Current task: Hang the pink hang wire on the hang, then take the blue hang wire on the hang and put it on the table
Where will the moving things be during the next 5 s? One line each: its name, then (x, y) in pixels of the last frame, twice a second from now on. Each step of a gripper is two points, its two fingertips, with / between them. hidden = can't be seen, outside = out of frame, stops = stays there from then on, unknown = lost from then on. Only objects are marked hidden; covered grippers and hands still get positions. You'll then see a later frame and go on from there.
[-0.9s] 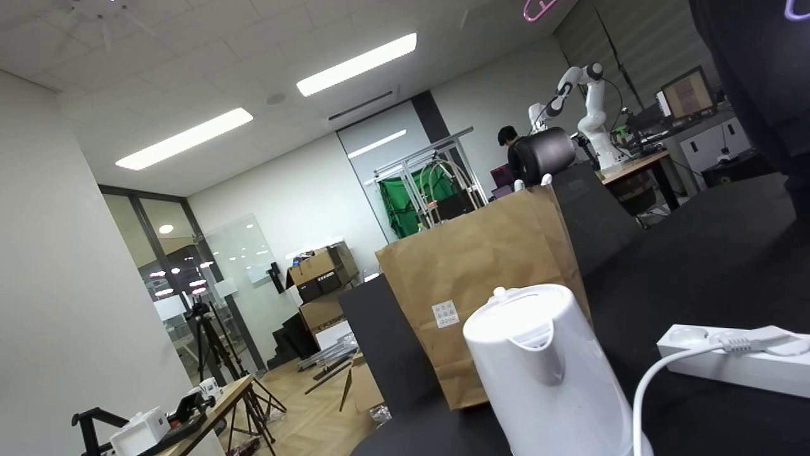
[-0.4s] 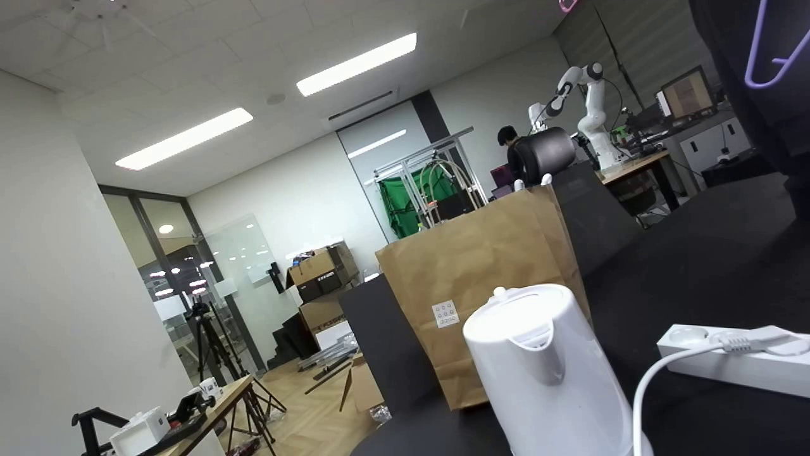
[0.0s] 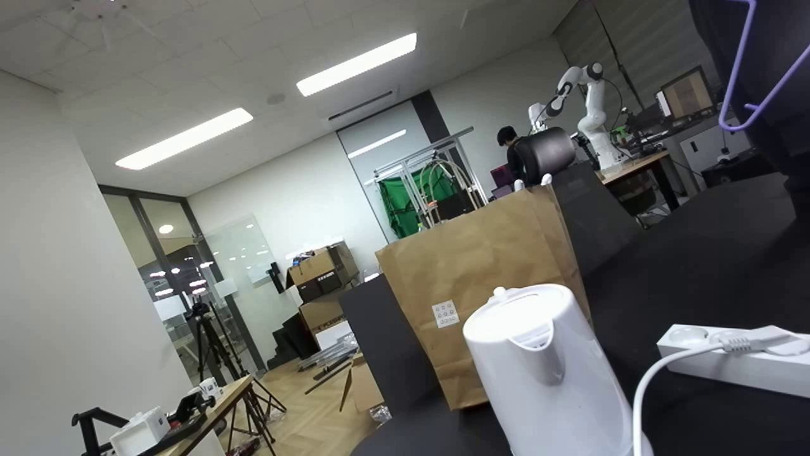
purple clothes hanger: (775, 44) (747, 51) (747, 52) (746, 53) (735, 61) (723, 92) (727, 133) (735, 155) stops
black robot gripper: outside outside outside outside outside (753, 53)/(747, 48) (762, 96)/(757, 91) (773, 118)/(767, 113) (773, 118)/(766, 113) (771, 121)/(764, 116) (769, 131)/(763, 126)

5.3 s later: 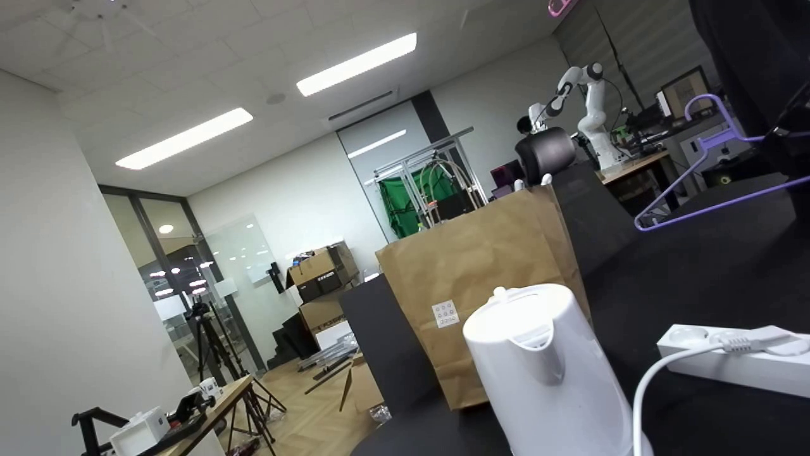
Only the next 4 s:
purple clothes hanger: (730, 166) (731, 173) (732, 179) (733, 186) (733, 195) (733, 203) (737, 213) (747, 242) (747, 242)
black robot gripper: (768, 141)/(762, 136) (771, 147)/(765, 142) (774, 154)/(768, 149) (776, 162)/(769, 157) (776, 174)/(769, 168) (777, 186)/(769, 180) (782, 193)/(769, 186) (796, 200)/(773, 191) outside

